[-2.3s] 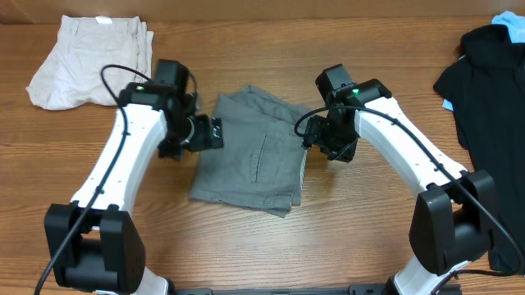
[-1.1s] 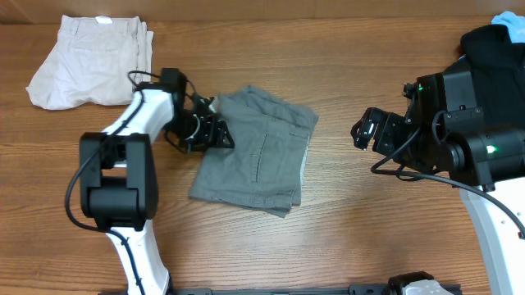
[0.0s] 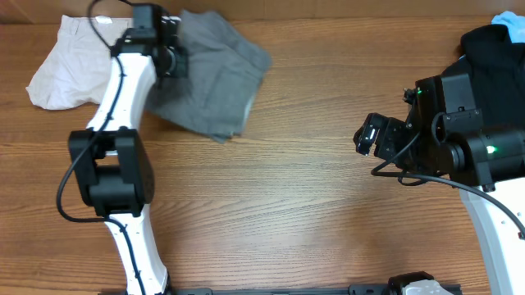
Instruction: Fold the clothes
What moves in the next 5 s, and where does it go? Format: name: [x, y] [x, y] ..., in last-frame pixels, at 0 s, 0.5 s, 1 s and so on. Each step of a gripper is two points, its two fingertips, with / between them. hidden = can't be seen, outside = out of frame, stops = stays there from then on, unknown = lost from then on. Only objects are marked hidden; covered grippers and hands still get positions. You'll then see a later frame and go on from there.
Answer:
folded grey shorts: [208, 76] [180, 63] [151, 49] [132, 46] [118, 45] [113, 46] [109, 48] [107, 60] stops
robot's left gripper: [176, 64]/[176, 64] [142, 34]/[143, 34] [123, 23]/[124, 23] [96, 27]/[97, 27] [86, 24]/[87, 24] [71, 27]/[74, 27] [63, 30]/[67, 29] [34, 47]/[69, 39] [82, 35]/[85, 34] [108, 63]/[112, 62] [106, 45]/[111, 44]
robot's right gripper: [356, 139]/[399, 155] [356, 140]/[399, 158] [357, 140]/[399, 159] [357, 142]/[399, 160] [357, 142]/[400, 161] [355, 144]/[397, 163] [355, 147]/[398, 165] [355, 147]/[398, 167] stops

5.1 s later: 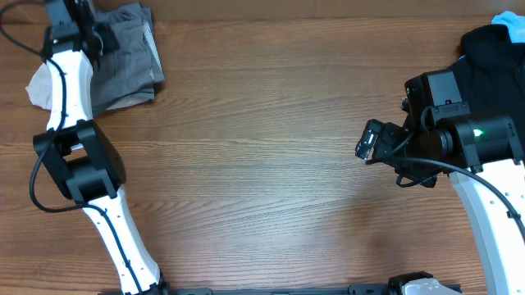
robot's left gripper: [106, 35]/[111, 33] [135, 40]/[142, 38] [136, 49]/[147, 46] [126, 55]/[133, 53] [139, 103]/[140, 102] [128, 81]/[128, 81] [128, 75]/[128, 75] [140, 100]/[140, 100] [107, 83]/[107, 83] [99, 106]/[100, 106] [98, 106]/[99, 106]
robot's right gripper: [358, 149]/[401, 168] [360, 151]/[404, 170] [361, 155]/[405, 174] [361, 157]/[406, 175] [362, 160]/[407, 179] [361, 157]/[406, 176] [361, 157]/[406, 175] [361, 157]/[406, 175] [361, 154]/[405, 173] stops

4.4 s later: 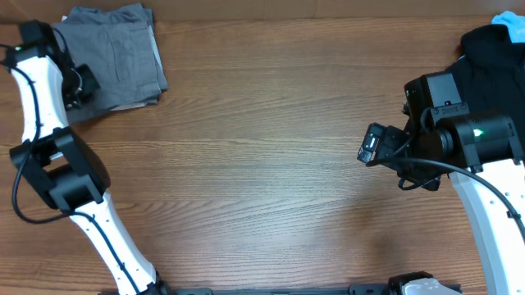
robot's left gripper: [94, 99]/[94, 99] [101, 110]/[101, 110] [66, 88]/[100, 62] [73, 97]/[117, 76] [98, 144]/[152, 144] [149, 257]/[210, 293] [143, 259]/[205, 293] stops
robot's right gripper: [361, 154]/[405, 172] [361, 155]/[405, 174] [358, 138]/[401, 157] [378, 149]/[423, 164] [417, 212]/[466, 224] [433, 220]/[481, 233] [431, 196]/[478, 210] [431, 196]/[479, 210] [432, 195]/[479, 210] [404, 165]/[449, 172] [377, 167]/[416, 163]

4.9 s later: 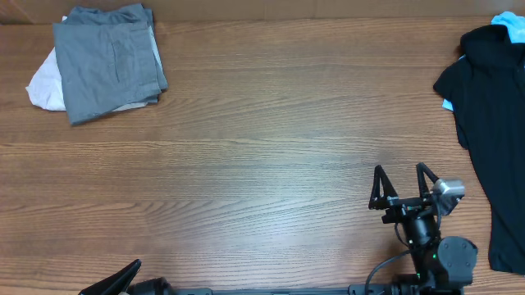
robot's left gripper: [142, 259]/[204, 292] [142, 259]/[204, 292] [142, 259]/[204, 292] [142, 259]/[204, 292] [139, 257]/[202, 289] [135, 202]/[194, 232] [148, 168]/[193, 178] [148, 169]/[190, 171] [148, 174]/[188, 173] [143, 174]/[183, 172] [143, 174]/[183, 172]

